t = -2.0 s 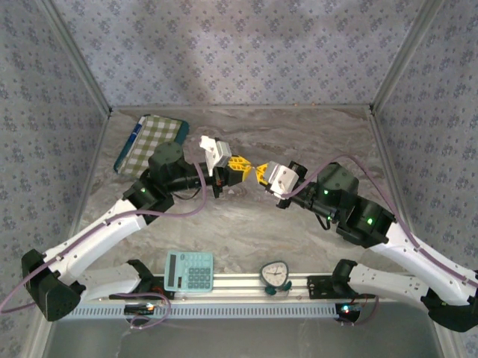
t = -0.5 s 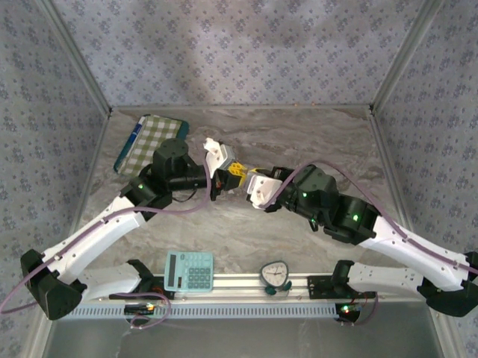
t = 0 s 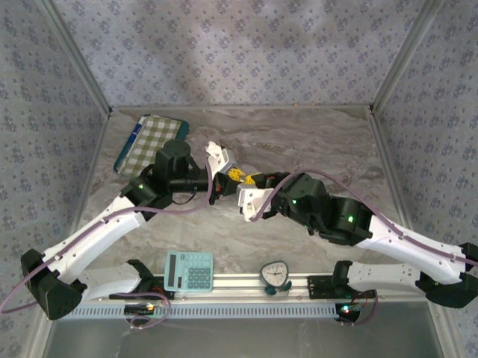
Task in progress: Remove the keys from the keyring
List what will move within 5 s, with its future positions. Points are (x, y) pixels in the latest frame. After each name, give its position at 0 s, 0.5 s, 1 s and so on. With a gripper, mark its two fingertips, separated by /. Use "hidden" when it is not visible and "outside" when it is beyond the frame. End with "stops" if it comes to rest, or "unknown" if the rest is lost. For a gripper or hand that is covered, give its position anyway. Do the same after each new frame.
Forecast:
keyring with green tag: hidden hidden (237, 172) (233, 171) (234, 169) (243, 164) (250, 158) (246, 159) stops
small silver key: (246, 179) (246, 183) (244, 174) (240, 168) (242, 164) (250, 161) (258, 156) stops
robot's left gripper: (247, 179)/(248, 180) (248, 183)/(248, 184) (246, 164)/(251, 178) (242, 165)/(249, 186) (238, 166)/(245, 187) (225, 157)/(236, 178) (211, 133)/(221, 142) (231, 134)/(233, 143) (247, 143)/(244, 153) (252, 150)/(248, 159) (253, 154)/(251, 160)
robot's right gripper: (245, 183)/(245, 182) (246, 185)/(246, 185) (245, 175)/(245, 175) (239, 172)/(240, 171) (243, 166)/(243, 166) (255, 163)/(255, 163) (262, 157)/(262, 157) (258, 159)/(258, 159) stops

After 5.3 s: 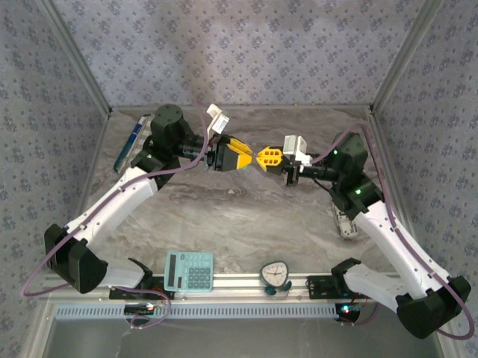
robot's left gripper: (253, 156)/(251, 160) (251, 153)/(250, 155) (249, 151)/(248, 158) (246, 146)/(245, 156) (247, 150)/(246, 154) (247, 150)/(247, 155) (249, 152)/(248, 156) (248, 152)/(248, 152) (246, 150)/(246, 150) (245, 148)/(245, 148) (238, 140)/(238, 145)

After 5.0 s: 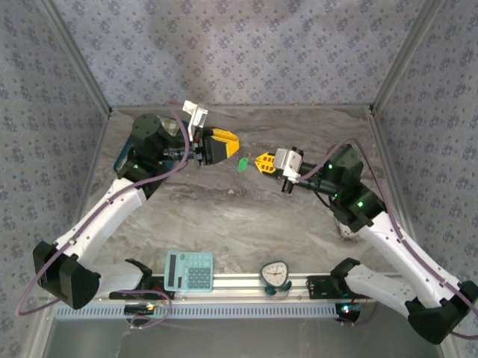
robot's left gripper: (238, 140)/(238, 145) (241, 143)/(241, 152) (248, 152)/(246, 161) (247, 155)/(246, 158) (246, 153)/(246, 153) (243, 150)/(243, 150) (235, 142)/(236, 148) (240, 148)/(240, 156) (244, 155)/(244, 159) stops

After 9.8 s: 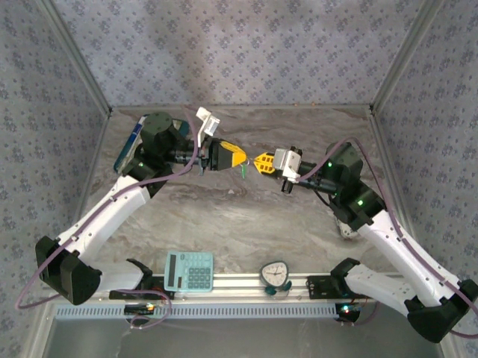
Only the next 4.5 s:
keyring with green tag: (243, 169) (238, 167) (232, 159) (224, 171) (217, 182) (211, 182) stops
small silver key: (252, 160) (248, 165) (244, 177) hidden hidden hidden hidden hidden hidden hidden
robot's left gripper: (245, 156)/(245, 156) (241, 154)/(241, 155) (232, 144)/(232, 144) (220, 156)/(220, 156) (213, 176)/(214, 176) (197, 171)/(208, 169) (185, 178)/(199, 175) (168, 178)/(192, 171) (126, 181)/(153, 175) (131, 180)/(156, 176)
robot's right gripper: (255, 163)/(255, 162) (250, 168)/(250, 168) (247, 179)/(247, 179) (265, 176)/(265, 176) (279, 178)/(279, 178) (283, 181)/(283, 181) (280, 180)/(283, 180) (288, 164)/(312, 167) (325, 171)/(353, 174) (324, 173)/(350, 175)

